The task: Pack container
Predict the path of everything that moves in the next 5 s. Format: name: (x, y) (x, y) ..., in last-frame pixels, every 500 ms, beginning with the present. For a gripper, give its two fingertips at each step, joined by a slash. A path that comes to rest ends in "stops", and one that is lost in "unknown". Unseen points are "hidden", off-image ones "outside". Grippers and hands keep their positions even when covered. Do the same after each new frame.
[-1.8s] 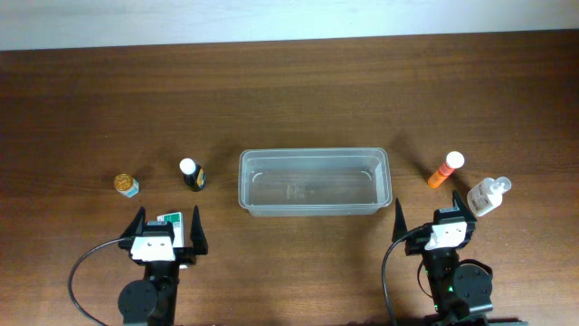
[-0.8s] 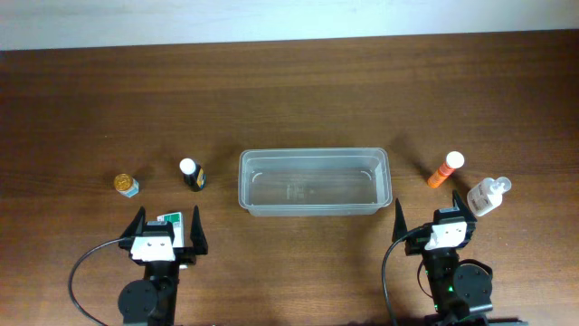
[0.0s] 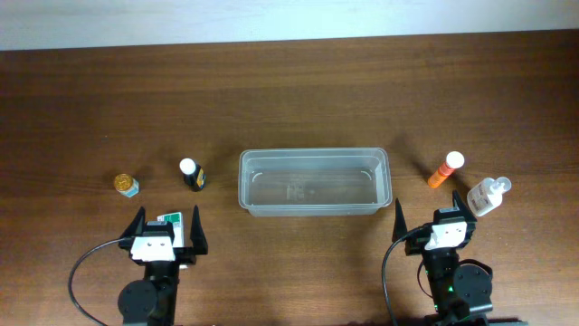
orange tube with white cap: (446, 169) (446, 169) (446, 169) (446, 169) (446, 169) (446, 169) (447, 171) (445, 153) (402, 155) (368, 164) (366, 167)
robot's left gripper: (145, 209)/(194, 208) (143, 209)/(193, 207) (131, 199)/(184, 197) (135, 179)/(186, 178) (148, 177)/(196, 176) stops
robot's right gripper: (399, 201)/(448, 194) (397, 203)/(444, 196) (419, 185)/(470, 186) (439, 142)/(491, 151) (436, 144)/(479, 159) (432, 164)/(456, 173) (441, 168)/(449, 171) (449, 154)/(453, 155) (390, 155)/(395, 154) (362, 166)/(367, 165) (360, 167)/(372, 164)

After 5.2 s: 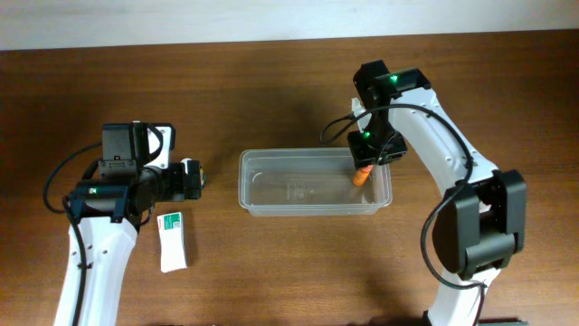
white bottle with clear cap: (488, 197) (488, 197) (488, 197) (488, 197) (486, 196) (480, 195) (431, 181) (386, 176) (370, 185) (368, 190) (368, 190)
robot's right gripper: (358, 168)/(377, 165) (426, 119)/(476, 126) (480, 166)/(525, 188) (482, 179)/(510, 194) (490, 186)/(498, 191) (485, 188)/(489, 190) (437, 170)/(442, 170) (382, 177)/(386, 176) (369, 179)/(373, 178) (367, 186)/(379, 183) (363, 168)/(389, 160)

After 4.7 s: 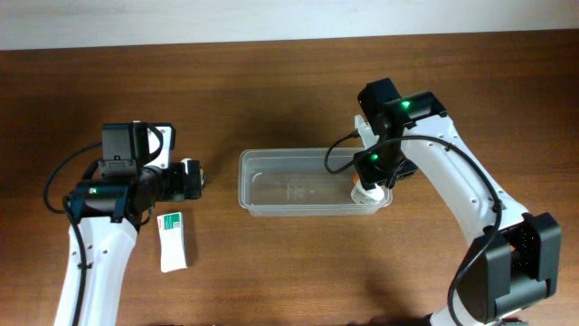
dark bottle with white cap: (192, 175) (192, 175) (192, 175) (191, 176) (192, 171) (240, 160) (308, 164) (330, 178) stops
robot's left gripper: (149, 177)/(197, 176) (149, 171)/(196, 170) (160, 156)/(202, 153) (178, 164)/(195, 163) (181, 169)/(192, 168) (226, 127)/(239, 129) (313, 156)/(324, 159) (324, 165)/(341, 171) (287, 144)/(330, 157) (96, 133)/(147, 115) (95, 184)/(134, 162)
robot's right gripper: (364, 186)/(385, 180) (386, 132)/(434, 124) (437, 137)/(484, 144) (434, 139)/(477, 147) stops

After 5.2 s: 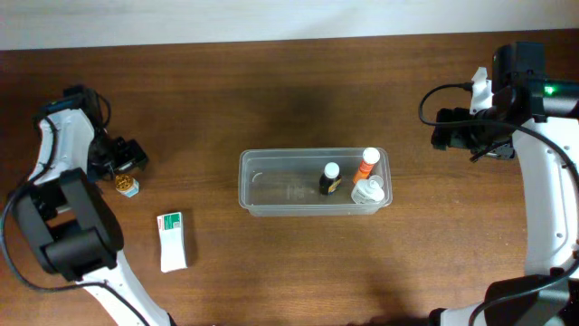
small jar with gold lid: (127, 186) (127, 186) (129, 187) hidden hidden hidden (308, 177) stops
white and green medicine box: (172, 242) (172, 242) (172, 242) (172, 242) (172, 242) (172, 242) (172, 242) (172, 242) (172, 242) (172, 242) (184, 216)
robot's left gripper: (104, 193)/(142, 171) (120, 194)/(138, 184) (125, 192)/(141, 184) (216, 139)/(236, 138) (294, 165)/(311, 170) (298, 175)/(322, 182) (248, 136)/(283, 141) (118, 154)/(169, 138) (143, 204)/(188, 192) (156, 244)/(199, 232) (173, 250)/(189, 245)

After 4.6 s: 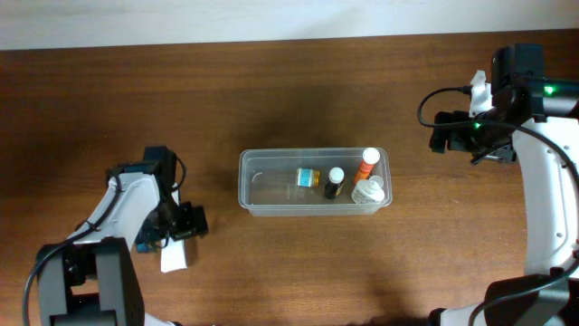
white and green medicine box: (172, 242) (187, 210) (203, 178) (228, 160) (286, 196) stops
robot's left gripper: (158, 250)/(200, 238) (174, 249)/(188, 244) (170, 223)/(184, 219) (241, 142)/(255, 150) (275, 156)/(286, 175) (271, 152)/(285, 173) (148, 105)/(199, 112) (115, 114)/(167, 111) (91, 161)/(153, 157) (109, 251)/(167, 245) (112, 259)/(170, 253)
robot's right gripper: (432, 144)/(478, 151) (432, 145)/(478, 152) (432, 145)/(478, 152) (432, 145)/(478, 152) (432, 144)/(478, 152) (432, 145)/(478, 151) (401, 106)/(448, 104) (393, 94)/(441, 90) (433, 120)/(493, 117) (430, 227)/(482, 229) (422, 249)/(471, 249)

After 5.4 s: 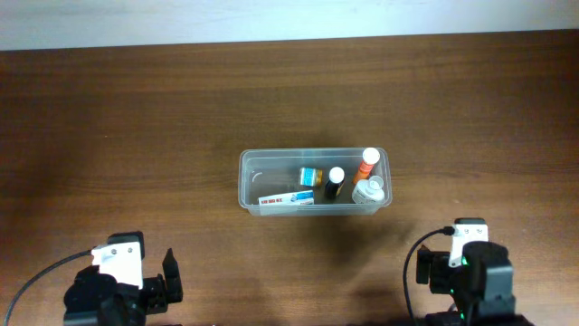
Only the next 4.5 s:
robot's left gripper: (112, 259)/(170, 253) (112, 259)/(170, 252) (112, 259)/(170, 252) (112, 259)/(170, 253) (112, 259)/(170, 253) (118, 251)/(175, 246) (122, 202)/(177, 198) (149, 209)/(198, 209) stops
robot's right gripper: (423, 248)/(473, 249) (425, 226)/(476, 227) (409, 198)/(458, 195) stops

